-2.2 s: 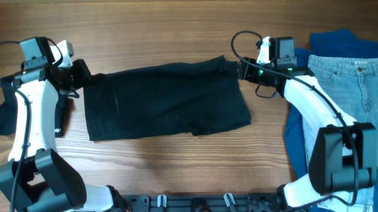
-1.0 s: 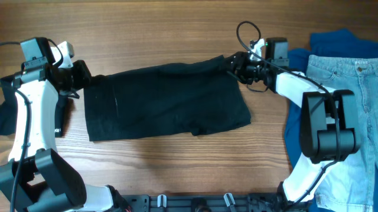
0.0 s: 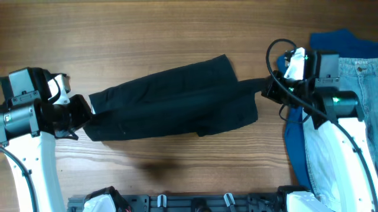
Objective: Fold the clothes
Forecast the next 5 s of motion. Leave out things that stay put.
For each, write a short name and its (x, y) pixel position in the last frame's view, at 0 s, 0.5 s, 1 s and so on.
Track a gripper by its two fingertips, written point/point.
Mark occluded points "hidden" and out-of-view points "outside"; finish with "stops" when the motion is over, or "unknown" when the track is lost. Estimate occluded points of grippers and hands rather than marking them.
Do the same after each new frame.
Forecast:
black shorts: (178, 104) (179, 102) (178, 103) (179, 103) (180, 103) (183, 107) (189, 109) (189, 109) (185, 107) (169, 102) (181, 99)
robot's left gripper: (88, 115)/(88, 115) (91, 112)/(91, 112) (86, 107)/(87, 105) (72, 112)/(83, 104) (100, 112)/(105, 108) (92, 128)/(102, 121) (105, 122)/(110, 118) (94, 127)/(116, 111) (117, 120)/(120, 118) (97, 84)/(97, 84) (172, 67)/(172, 67)
robot's right gripper: (259, 83)/(260, 84) (243, 69)/(243, 69) (233, 56)/(241, 60) (242, 84)/(256, 90) (243, 104)/(255, 108) (263, 117)/(266, 118) (253, 109)/(258, 111) (240, 109)/(244, 111) (239, 111)/(244, 113) stops

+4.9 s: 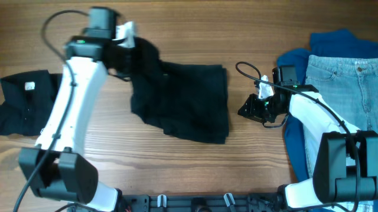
black shorts: (178, 97) (194, 105) (193, 100) (193, 100) (205, 103) (220, 107) (240, 111) (259, 108) stops
robot's left gripper: (153, 64)/(153, 63) (198, 95)/(213, 93) (149, 80)/(163, 77) (149, 86)/(164, 83) (149, 85)/(164, 83) (148, 84)/(166, 81) (148, 84)/(166, 81) (152, 84)/(171, 81) (152, 83)/(172, 79) (170, 83)/(191, 82) (214, 106)/(232, 109)
robot's right gripper: (239, 112)/(244, 115) (235, 111)/(247, 117) (211, 98)/(224, 100) (202, 107)/(213, 112) (201, 109)/(202, 109) (235, 114)/(236, 114) (248, 123)/(251, 124) (271, 106)/(285, 112) (265, 103)/(265, 104) (271, 126)/(273, 127) (271, 126)/(273, 127)

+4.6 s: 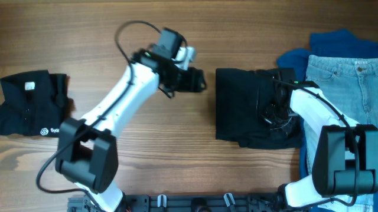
black shorts: (259, 108) (259, 108) (241, 100) (220, 89) (206, 84) (196, 84) (191, 84) (195, 84) (196, 81) (153, 72) (68, 52)
robot's left gripper: (185, 86)/(206, 87) (217, 105)/(235, 108) (204, 103)/(204, 103) (172, 72)/(181, 69) (182, 110)/(183, 110) (144, 89)/(149, 85) (146, 98)/(160, 88) (159, 111)/(176, 99) (186, 108)/(189, 105) (134, 73)/(134, 73) (55, 46)/(55, 46)
robot's right gripper: (271, 126)/(273, 127) (271, 126)/(273, 127) (254, 118)/(258, 119) (231, 90)/(232, 90) (230, 115)/(230, 116) (216, 82)/(218, 83) (217, 90)/(219, 91) (215, 93)/(217, 94) (215, 95)/(217, 96) (215, 89)/(217, 90) (217, 92)/(219, 93)

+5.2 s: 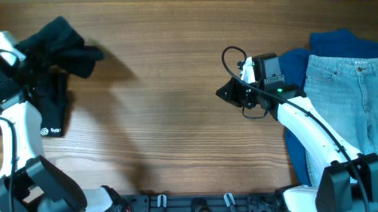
black shorts: (57, 49) (37, 83) (40, 94) stops
robot's left gripper: (43, 47)/(43, 47) (20, 87)/(26, 77) (9, 105)/(9, 105) (53, 113)/(53, 113) (57, 89)/(65, 82) (81, 118)/(117, 114) (80, 119)/(116, 114) (80, 119)/(115, 114) (80, 119)/(115, 114) (80, 119)/(115, 114) (80, 123)/(116, 118)
robot's right gripper: (217, 93)/(219, 94) (218, 97)/(220, 98) (218, 97)/(220, 98) (218, 98)/(220, 100) (231, 83)/(233, 83) (244, 97)/(274, 88) (237, 90)/(265, 92) (274, 91)/(309, 90) (262, 110)/(291, 108) stops

